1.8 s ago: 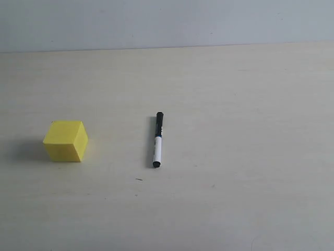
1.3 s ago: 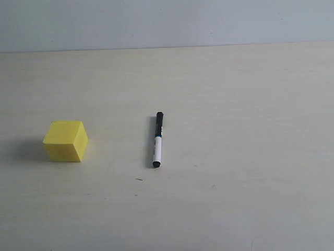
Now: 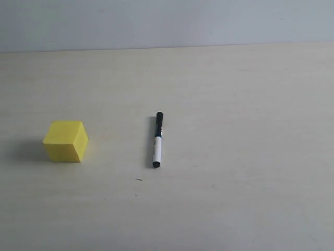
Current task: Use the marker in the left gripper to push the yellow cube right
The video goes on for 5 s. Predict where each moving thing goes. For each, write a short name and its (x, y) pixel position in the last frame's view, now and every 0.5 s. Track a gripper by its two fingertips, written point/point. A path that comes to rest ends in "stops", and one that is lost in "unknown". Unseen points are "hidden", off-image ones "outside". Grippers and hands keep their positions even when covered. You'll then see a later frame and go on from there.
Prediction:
black and white marker: (158, 140) (158, 140) (158, 140) (158, 140) (158, 140) (149, 134) (85, 78) hidden hidden (0, 163) (0, 153)
robot's left gripper: outside (96, 113)/(97, 113) (137, 123)/(164, 132) (147, 135)/(175, 143) (146, 145)/(173, 154) (146, 149)/(155, 153) (81, 79)/(92, 86) outside outside outside outside

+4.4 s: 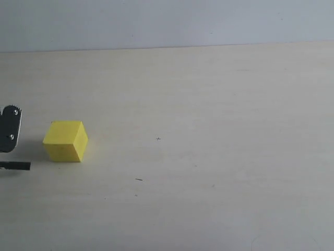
yellow cube: (66, 141) (66, 141) (66, 141) (84, 140) (111, 138) (111, 138) (111, 138) (127, 134) (133, 133) (148, 134) (151, 133)
black and white marker: (0, 165) (0, 155) (0, 147) (19, 143) (44, 139) (35, 137) (35, 140) (71, 135) (57, 131) (90, 136) (76, 134)
robot's left gripper: outside outside outside (13, 140)/(10, 149) (24, 137)/(21, 147) (20, 140)/(19, 150) (20, 142)/(19, 151) (58, 135)/(57, 145) (38, 131)/(37, 140) (76, 129)/(74, 139) (78, 132)/(77, 142)

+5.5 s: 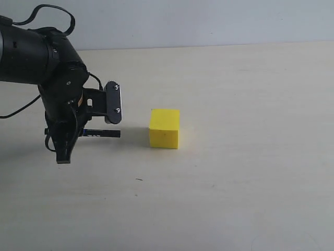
yellow cube: (164, 129) (166, 129) (175, 129) (184, 127) (185, 126) (186, 125) (186, 125) (196, 125) (209, 123) (221, 123) (229, 123)
black and white marker: (82, 132) (102, 131) (120, 134) (128, 121) (128, 122) (124, 121) (106, 119) (123, 120) (148, 122) (158, 127) (177, 127)
robot's left gripper: (72, 130)/(71, 139) (95, 129)/(95, 138) (103, 134)/(102, 144) (120, 118)/(121, 128) (123, 126)/(123, 136) (110, 116)/(114, 124) (90, 108)/(92, 117) (97, 121)/(97, 131) (131, 121)/(132, 131) (158, 125)/(159, 135) (143, 123)/(144, 132)

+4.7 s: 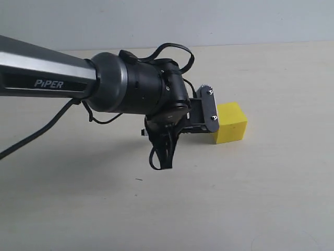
yellow cube: (229, 123) (229, 123) (244, 121) stops
black and white marker: (176, 130) (177, 125) (174, 123) (151, 118) (125, 115) (114, 112) (135, 113) (143, 126) (150, 137) stops
robot's left gripper: (162, 129)/(163, 139) (168, 125)/(169, 134) (163, 123)/(165, 132) (151, 118)/(155, 126) (109, 116)/(117, 124) (102, 117)/(112, 123) (129, 128)/(140, 128) (148, 130)/(159, 130) (146, 150)/(156, 150) stops

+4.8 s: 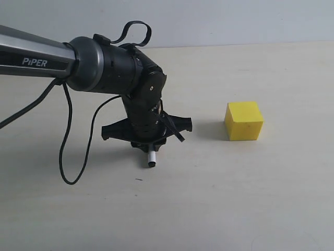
robot's left gripper: (148, 151)/(157, 150) (148, 151)/(157, 150) (148, 151)/(157, 150) (149, 152)/(159, 152) (144, 153)/(164, 152) (144, 148)/(164, 149) (126, 97)/(149, 103) (91, 96)/(117, 108) (41, 52)/(68, 62) outside outside

